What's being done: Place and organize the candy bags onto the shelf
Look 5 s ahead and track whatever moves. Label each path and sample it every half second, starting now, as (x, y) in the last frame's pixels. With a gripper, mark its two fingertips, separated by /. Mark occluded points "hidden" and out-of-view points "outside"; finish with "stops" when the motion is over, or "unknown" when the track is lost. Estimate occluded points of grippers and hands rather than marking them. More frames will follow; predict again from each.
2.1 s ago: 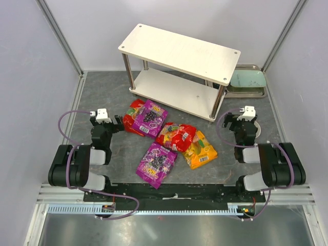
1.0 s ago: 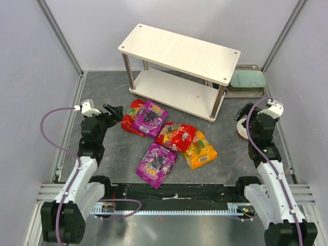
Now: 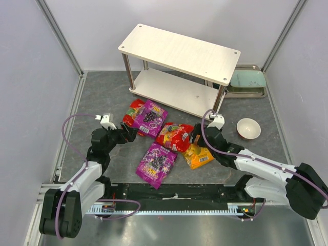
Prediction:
red candy bag: (176, 136) (175, 136) (173, 124) (173, 95) (182, 69) (201, 45) (217, 41) (210, 42) (200, 44) (195, 45) (195, 45)
robot's right gripper: (190, 134)/(204, 136) (186, 132)/(193, 133) (185, 125)/(185, 125) (181, 82)/(181, 82) (188, 52)/(188, 52) (213, 23)/(213, 23) (196, 28)/(196, 28) (188, 33)/(188, 33) (176, 49)/(195, 40) (219, 16)/(240, 25) (208, 33)/(222, 46)

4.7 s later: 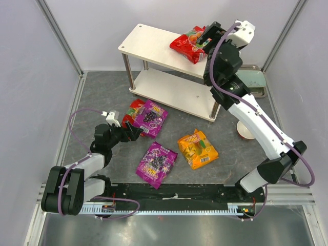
red candy bag: (195, 45) (195, 45) (195, 44) (195, 43) (191, 42) (180, 43) (169, 41) (163, 39) stops
robot's right gripper: (209, 26)/(226, 36) (215, 34)/(226, 48) (208, 42)/(217, 53) (211, 46)/(212, 47) (208, 38)/(208, 38) (195, 41)/(195, 41) (182, 39)/(182, 39) (175, 37)/(175, 37) (169, 34)/(178, 39) (182, 32)/(196, 37) (172, 97)/(185, 95)

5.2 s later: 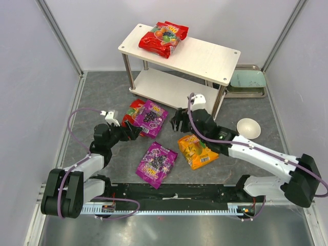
red candy bag: (136, 118) (136, 118) (136, 118) (136, 118) (138, 118) (136, 117) (136, 121) (146, 140) (150, 148) stops
purple candy bag: (150, 118) (150, 118) (150, 118) (150, 118) (152, 119) (153, 121) (154, 124) stops
robot's left gripper: (130, 127)/(141, 127) (127, 126)/(139, 126) (120, 119)/(131, 116) (124, 115)/(133, 112) (131, 116)/(131, 116) (129, 113)/(129, 113) (130, 109)/(130, 109) (140, 129)/(140, 129) (143, 145)/(143, 145) (140, 146)/(140, 146) (140, 149)/(140, 149)
robot's right gripper: (171, 119)/(184, 117) (157, 129)/(169, 129) (156, 129)/(168, 129) (163, 131)/(175, 130) (165, 132)/(178, 131) (171, 133)/(184, 132) (179, 135)/(192, 133) (187, 139)/(199, 137) (186, 143)/(198, 142) (176, 149)/(185, 150) (163, 152)/(173, 152)

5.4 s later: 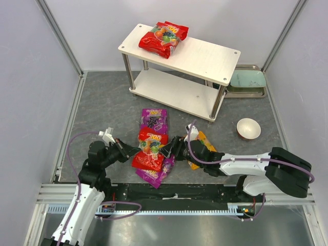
red candy bag: (150, 150) (150, 150) (152, 150) (160, 138) (169, 100) (184, 57) (189, 56) (192, 56) (193, 54) (192, 52) (193, 51)
robot's left gripper: (140, 149)/(140, 149) (140, 149)/(140, 149) (138, 151)/(143, 147) (133, 146)/(141, 141) (134, 147)/(142, 142) (136, 149)/(143, 144) stops
robot's right gripper: (159, 149)/(169, 150) (159, 150)/(164, 150) (161, 150)/(161, 150) (164, 138)/(164, 138) (171, 89)/(171, 89) (194, 40)/(194, 40) (206, 39)/(206, 39) (205, 51)/(205, 51) (207, 50)/(207, 50) stops

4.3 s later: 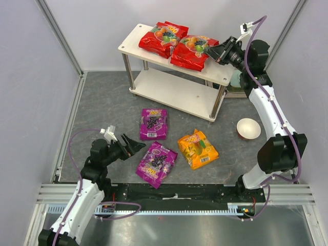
robot's left gripper: (137, 149)/(144, 145) (137, 149)/(145, 145) (137, 150)/(145, 145) (137, 150)/(145, 145) (137, 150)/(145, 145) (137, 151)/(145, 146) (137, 147)/(145, 143) (148, 156)/(155, 155) (152, 157)/(155, 157) (153, 156)/(157, 156) (147, 150)/(156, 151)
robot's right gripper: (206, 50)/(206, 50) (205, 48)/(207, 49) (207, 47)/(207, 47) (208, 47)/(208, 47) (205, 44)/(209, 47) (220, 45)/(227, 49) (219, 87)/(225, 87) (198, 124)/(205, 124) (198, 130)/(205, 130) (193, 139)/(200, 138) (175, 160)/(183, 155)

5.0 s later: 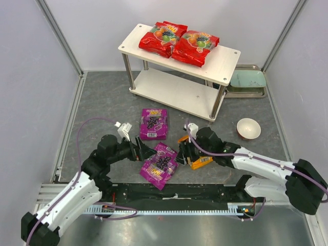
purple candy bag: (160, 166) (160, 166) (160, 166) (163, 163) (166, 158) (162, 163) (157, 169) (156, 171) (156, 171) (156, 170) (158, 169)
robot's left gripper: (146, 150)/(155, 151) (143, 154)/(153, 154) (142, 154)/(152, 154) (142, 154)/(152, 154) (143, 154)/(151, 154) (143, 154)/(150, 153) (143, 154)/(150, 153) (141, 154)/(148, 153) stops
robot's right gripper: (175, 160)/(183, 155) (167, 152)/(176, 143) (165, 154)/(171, 147) (169, 150)/(169, 150) (174, 146)/(174, 146) (163, 163)/(174, 163) (173, 148)/(188, 142) (164, 165)/(173, 151) (165, 162)/(172, 149) (159, 164)/(164, 152) (161, 161)/(161, 161)

